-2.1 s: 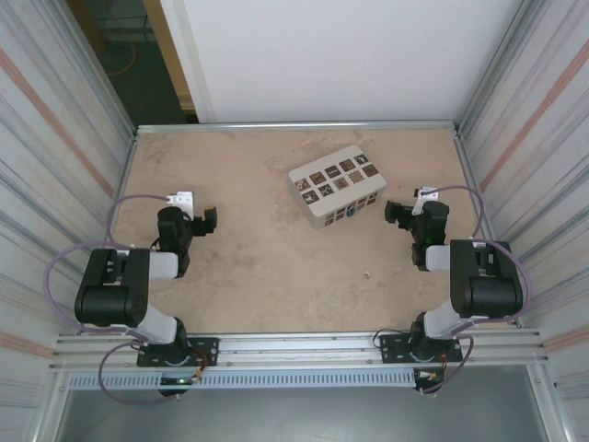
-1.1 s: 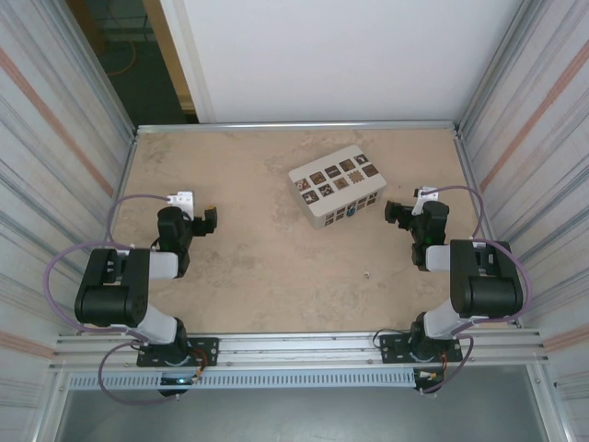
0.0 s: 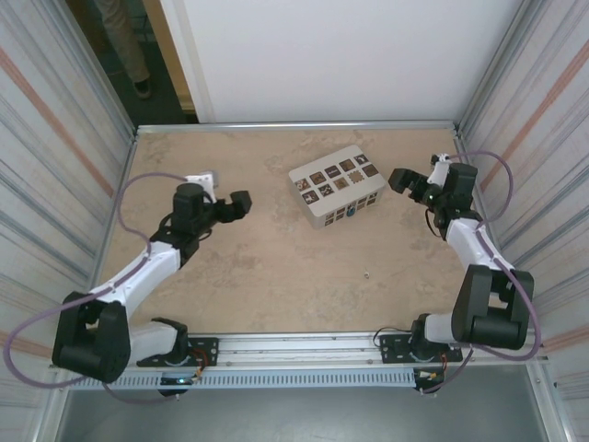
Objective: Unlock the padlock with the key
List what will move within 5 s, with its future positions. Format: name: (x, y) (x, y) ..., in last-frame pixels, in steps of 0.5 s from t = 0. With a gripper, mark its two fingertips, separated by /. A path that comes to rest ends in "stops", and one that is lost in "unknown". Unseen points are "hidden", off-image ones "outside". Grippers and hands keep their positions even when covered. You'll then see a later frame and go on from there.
white box with picture tiles: (337, 186) (337, 186) (337, 186) (335, 188) (319, 194) (301, 200) stops
small blue padlock: (351, 211) (351, 211) (351, 211) (345, 215) (321, 221) (293, 227) stops
robot's left gripper: (219, 199)/(246, 195) (281, 199)/(306, 198) (302, 200)/(325, 196) (301, 199)/(324, 195) (279, 195)/(302, 188) (264, 189)/(288, 181) (256, 186)/(280, 179) (230, 206)/(256, 202) (218, 217)/(246, 212) stops
robot's right gripper: (393, 174)/(416, 183) (381, 168)/(397, 180) (370, 167)/(385, 177) (365, 178)/(380, 186) (340, 203)/(358, 208) (315, 221)/(336, 224) (330, 217)/(358, 220) (357, 254)/(377, 257) (362, 272)/(373, 273) (365, 274)/(371, 275) (368, 274)/(368, 274)

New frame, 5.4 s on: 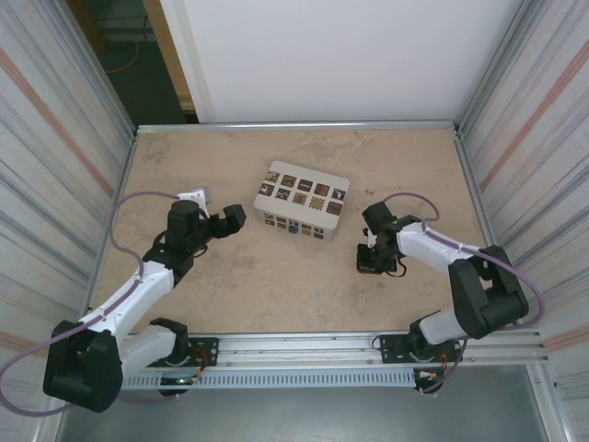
small silver key: hidden hidden (323, 214) (319, 213) (317, 211) (316, 210) (299, 199) (275, 183) stops
robot's left gripper: (214, 216)/(241, 210) (231, 207)/(251, 202) (278, 199)/(290, 200) (305, 202)/(311, 202) (312, 204)/(318, 204) (317, 204)/(318, 204) (301, 194)/(302, 194) (274, 176)/(274, 176) stops
robot's right gripper: (363, 270)/(363, 270) (343, 235)/(343, 235) (327, 215)/(327, 215) (322, 214)/(322, 214) (319, 213)/(319, 213) (318, 212)/(318, 212) (318, 205)/(323, 205) (304, 182)/(313, 182) (285, 180)/(292, 179) (278, 180)/(281, 180) (277, 180)/(278, 180)

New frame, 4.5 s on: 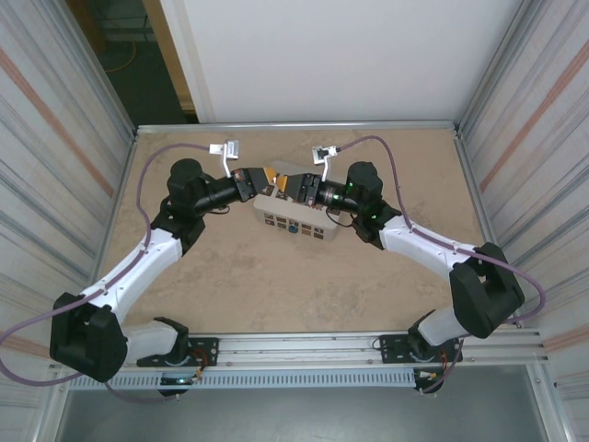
white box with picture tiles: (301, 200) (301, 200) (301, 200) (301, 200) (301, 200) (301, 200) (301, 200) (300, 200) (294, 199) stops
small blue padlock: (293, 227) (293, 227) (293, 227) (293, 227) (293, 227) (293, 227) (293, 227) (291, 227) (283, 225) (278, 225) (278, 225)
small silver key: (275, 180) (275, 180) (274, 181) (273, 193) (275, 221) hidden hidden hidden hidden hidden hidden
robot's left gripper: (275, 174)/(275, 174) (275, 174)/(275, 174) (274, 174)/(276, 174) (255, 184)/(267, 186) (257, 218)/(272, 219) (263, 230)/(277, 228) (266, 234)/(279, 232) (265, 236)/(278, 234) (260, 234)/(274, 232) (255, 229)/(270, 230) (264, 230)/(277, 235)
robot's right gripper: (278, 180)/(281, 180) (277, 180)/(278, 180) (277, 181)/(277, 181) (294, 194)/(294, 194) (320, 194)/(320, 194) (320, 195)/(320, 195) (318, 199)/(319, 199) (316, 209)/(317, 209) (305, 209)/(305, 210) (300, 209)/(300, 209) (296, 198)/(296, 198)

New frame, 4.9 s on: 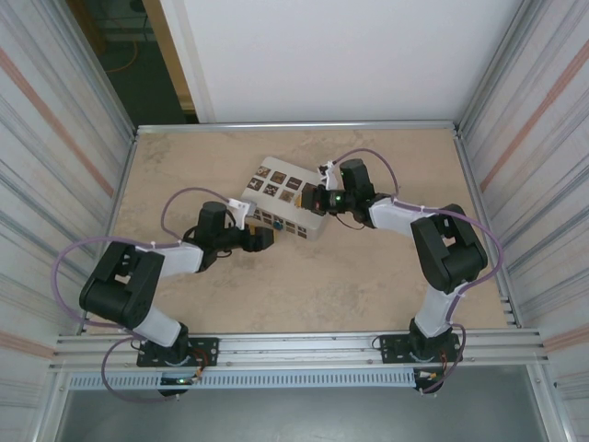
white box with picture tiles: (289, 198) (289, 198) (289, 198) (291, 196) (292, 195) (292, 195) (295, 199) (296, 205) stops
robot's left gripper: (263, 230)/(276, 234) (268, 226)/(280, 231) (270, 224)/(282, 228) (274, 222)/(284, 226) (279, 222)/(288, 226) (282, 223)/(286, 225) (286, 226)/(291, 227) (287, 234)/(291, 236) (288, 237)/(293, 237) stops
robot's right gripper: (297, 201)/(297, 201) (293, 200)/(293, 200) (292, 201)/(292, 201) (293, 199)/(293, 199) (294, 199)/(294, 199) (293, 200)/(293, 200) (294, 199)/(294, 199) (307, 201)/(307, 201) (318, 225)/(318, 225) (317, 253)/(317, 253) (310, 254)/(311, 254)

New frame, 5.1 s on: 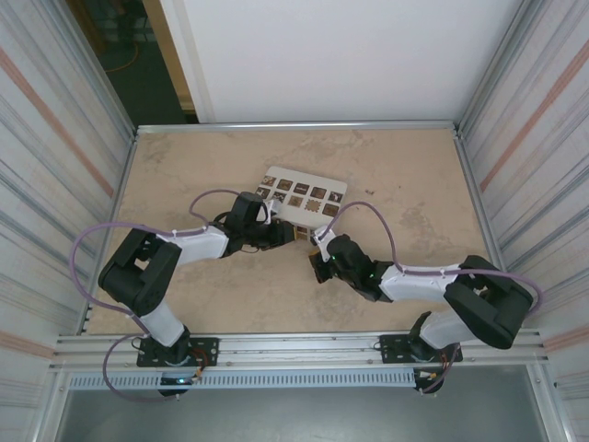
white box with picture tiles: (301, 205) (303, 204) (304, 203) (304, 203) (304, 203) (303, 202) (300, 199) (298, 197) stops
robot's left gripper: (293, 239)/(297, 237) (295, 238)/(300, 236) (297, 238)/(301, 236) (297, 238)/(301, 236) (297, 238)/(301, 236) (297, 236)/(301, 234) (297, 232)/(300, 230) (296, 231)/(300, 229) stops
robot's right gripper: (311, 254)/(312, 253) (309, 248)/(309, 248) (307, 246)/(308, 245) (307, 243)/(307, 243) (306, 242)/(307, 242) (306, 239)/(307, 239) (305, 234)/(306, 234) (304, 232)/(304, 232) (303, 230)/(303, 229) stops

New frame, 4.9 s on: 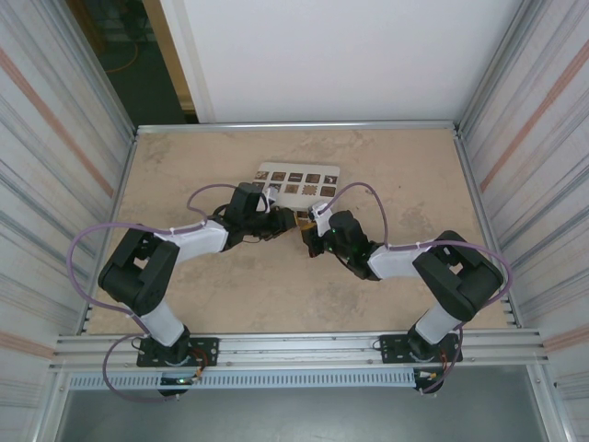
white box with picture tiles: (295, 194) (297, 194) (299, 194) (300, 193) (302, 196) (303, 198) (304, 199) (304, 200) stops
robot's left gripper: (295, 227)/(299, 225) (296, 226)/(300, 224) (297, 225)/(300, 222) (300, 231)/(304, 229) (300, 239)/(308, 235) (279, 237)/(289, 230) (266, 251)/(276, 243) (274, 245)/(281, 235) (284, 248)/(289, 239) (295, 246)/(298, 237) (302, 248)/(305, 239)
robot's right gripper: (301, 228)/(302, 228) (301, 225)/(301, 225) (301, 223)/(301, 223) (305, 231)/(305, 231) (310, 233)/(310, 233) (311, 233)/(311, 233) (312, 236)/(312, 236) (311, 238)/(311, 238) (310, 242)/(311, 243) stops

